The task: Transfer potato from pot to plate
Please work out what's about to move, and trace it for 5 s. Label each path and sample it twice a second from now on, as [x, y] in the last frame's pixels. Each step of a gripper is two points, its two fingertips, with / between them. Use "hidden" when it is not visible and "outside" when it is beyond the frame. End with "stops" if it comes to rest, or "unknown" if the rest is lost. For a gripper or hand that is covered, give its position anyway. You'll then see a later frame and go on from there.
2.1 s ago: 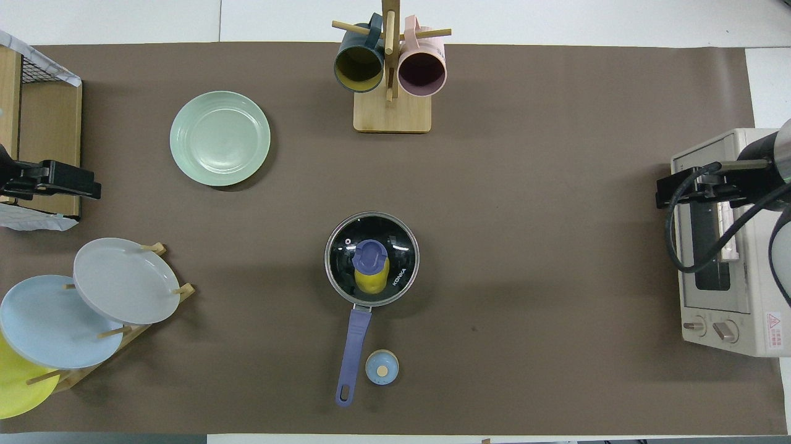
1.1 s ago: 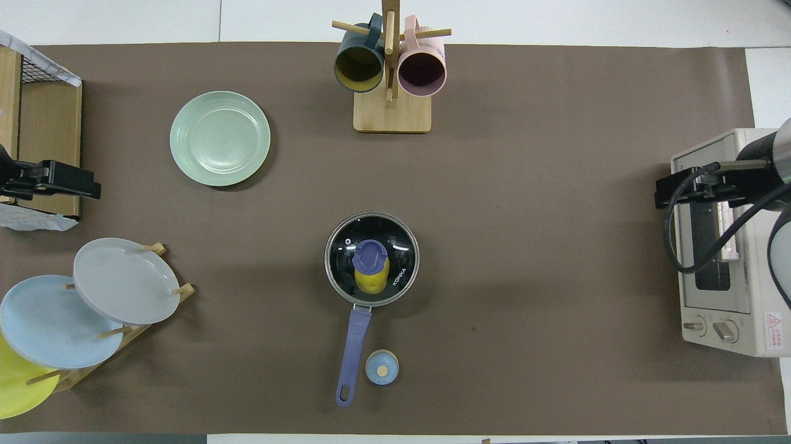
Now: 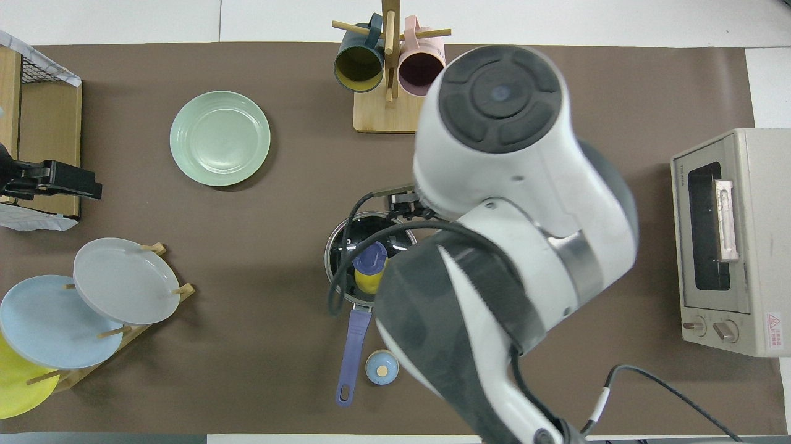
glass lid with blue knob: [372, 258] [372, 258] [372, 258] [372, 258] [372, 258] [372, 258] [381, 247] [450, 203] [537, 176] [562, 184] [562, 184]
robot's left gripper: [92, 189]/[28, 191] [92, 190]/[28, 191] [92, 190]/[28, 191] [92, 190]/[28, 191] [93, 190]/[29, 191] [95, 190]/[30, 191] [97, 191]/[33, 192] [109, 194]/[46, 194] [219, 216]/[157, 221] [306, 244]/[249, 256] [309, 243]/[253, 256]
robot's right gripper: [480, 203]/[418, 212] [403, 235]/[346, 242] [397, 250]/[346, 258] [393, 247]/[345, 257] [389, 246]/[346, 256] [384, 244]/[354, 250] [386, 239]/[355, 246] [459, 183]/[427, 191] [575, 157]/[556, 163] [583, 179]/[577, 181] [602, 171]/[583, 177]

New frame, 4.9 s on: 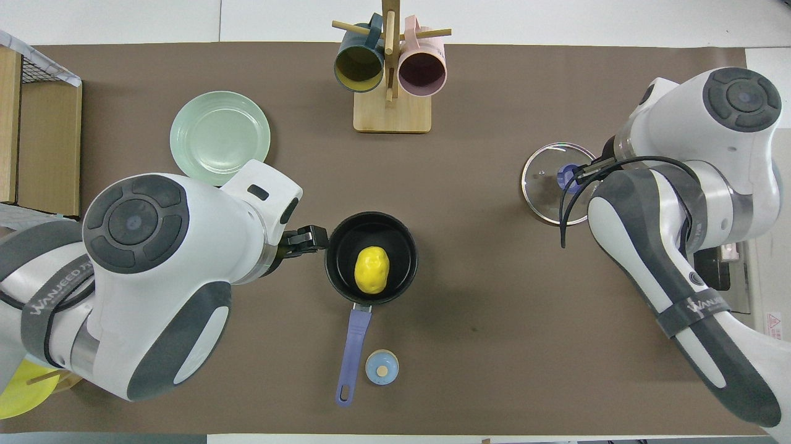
yellow potato: [372, 269] [372, 269] [372, 269] hidden hidden hidden hidden hidden hidden [303, 216] [238, 177]
robot's left gripper: [310, 243]/[253, 256] [309, 240]/[253, 254] [370, 244]/[323, 260] [394, 263]/[351, 280] [396, 264]/[355, 283] [398, 264]/[358, 283] [391, 267]/[366, 279] [389, 265]/[365, 278] [374, 251]/[347, 264] [311, 208]/[280, 220] [246, 178]/[216, 185]
robot's right gripper: [598, 173]/[582, 178] [633, 165]/[588, 180] [684, 192]/[621, 206] [694, 206]/[630, 215] [703, 200]/[638, 207] [729, 200]/[663, 202] [745, 199]/[678, 199] stops

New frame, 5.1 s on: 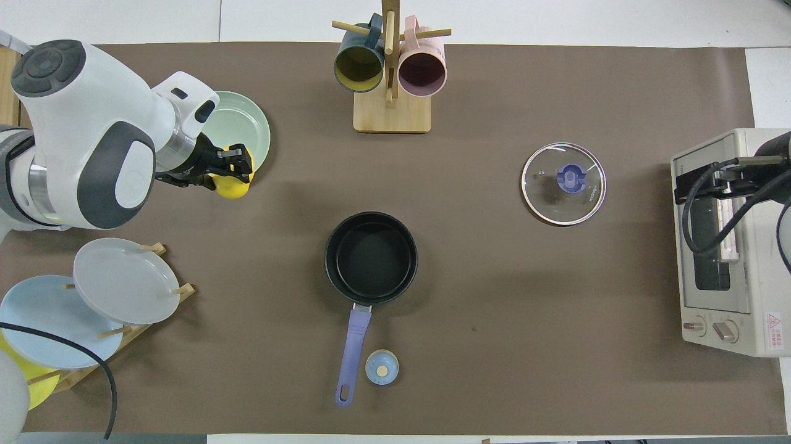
yellow potato: [231, 173] [214, 149] [216, 145] [222, 147] stops
robot's left gripper: [243, 175]/[213, 182] [220, 153]/[193, 157] [224, 148]/[197, 151] [233, 151]/[198, 153] [180, 135]/[129, 142] [81, 168]/[14, 181] [81, 222]/[12, 230] [76, 206]/[5, 212] [79, 205]/[8, 211] stops

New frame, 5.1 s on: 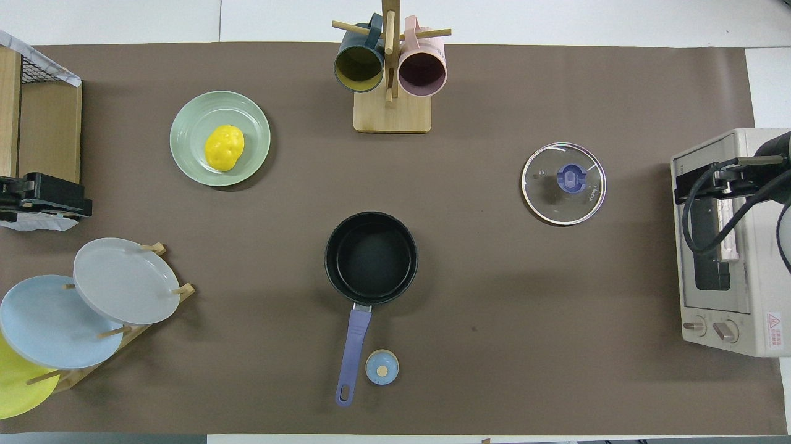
robot's left gripper: [82, 207]/[11, 212] [55, 211]/outside [42, 215]/outside [44, 215]/outside [50, 214]/outside [117, 171]/[52, 175] [155, 172]/[96, 174] [136, 204]/[72, 206] [125, 206]/[60, 208] stops

